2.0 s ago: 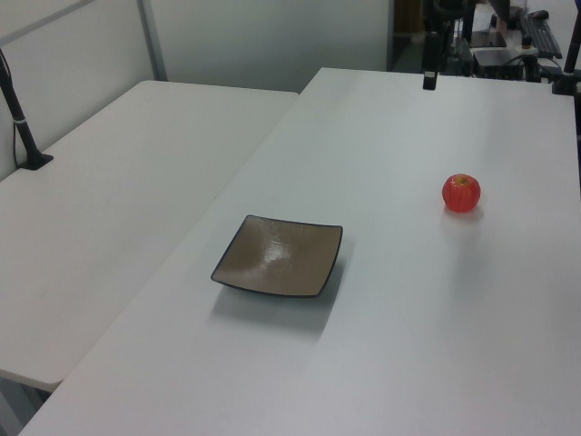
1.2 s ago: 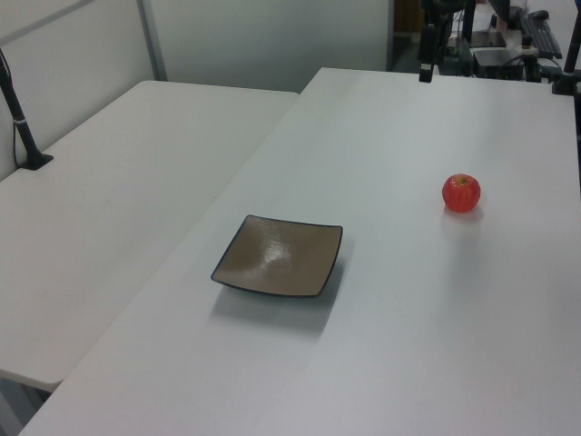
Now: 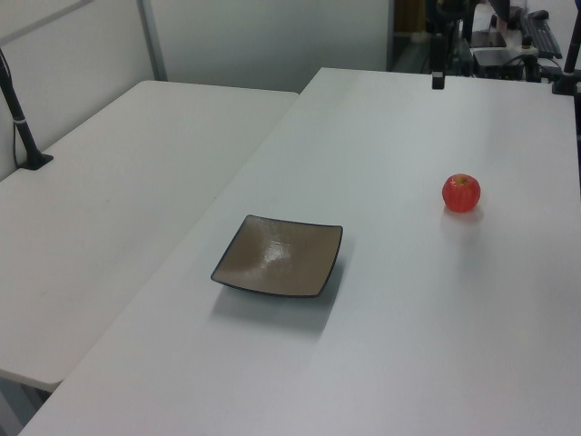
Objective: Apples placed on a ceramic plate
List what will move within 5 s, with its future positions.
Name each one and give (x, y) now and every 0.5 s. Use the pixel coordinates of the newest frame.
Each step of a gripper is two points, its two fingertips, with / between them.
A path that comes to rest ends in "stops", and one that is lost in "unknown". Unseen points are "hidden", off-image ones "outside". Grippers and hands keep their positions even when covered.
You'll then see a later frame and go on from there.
red apple: (461, 193) (461, 193) (461, 193) (461, 193) (461, 193) (461, 193) (461, 194) (462, 196) (458, 170) (436, 114) (398, 126)
gripper: (445, 70)/(437, 88) (455, 79)/(457, 97) (474, 113)/(480, 132) (483, 141)/(489, 160) (489, 141)/(493, 159) (482, 149)/(489, 167) (460, 182)/(467, 203) (456, 192)/(464, 212) (455, 175)/(460, 192) (433, 114)/(436, 128) (398, 121)/(400, 138)

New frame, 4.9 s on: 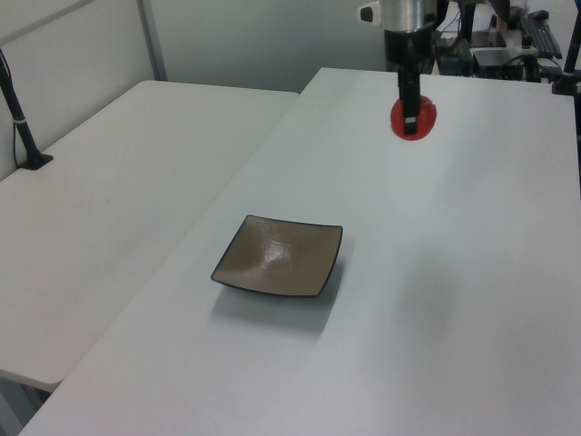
red apple: (413, 118) (329, 163) (282, 212) (276, 254) (276, 260) (278, 260) (265, 258) stops
gripper: (408, 116)/(410, 132) (328, 156)/(321, 173) (277, 208)/(266, 224) (274, 249)/(263, 268) (274, 253)/(263, 271) (277, 252)/(265, 276) (274, 248)/(261, 273) (276, 189)/(261, 211) (365, 87)/(348, 106) (451, 47)/(433, 64) (470, 61)/(453, 77)

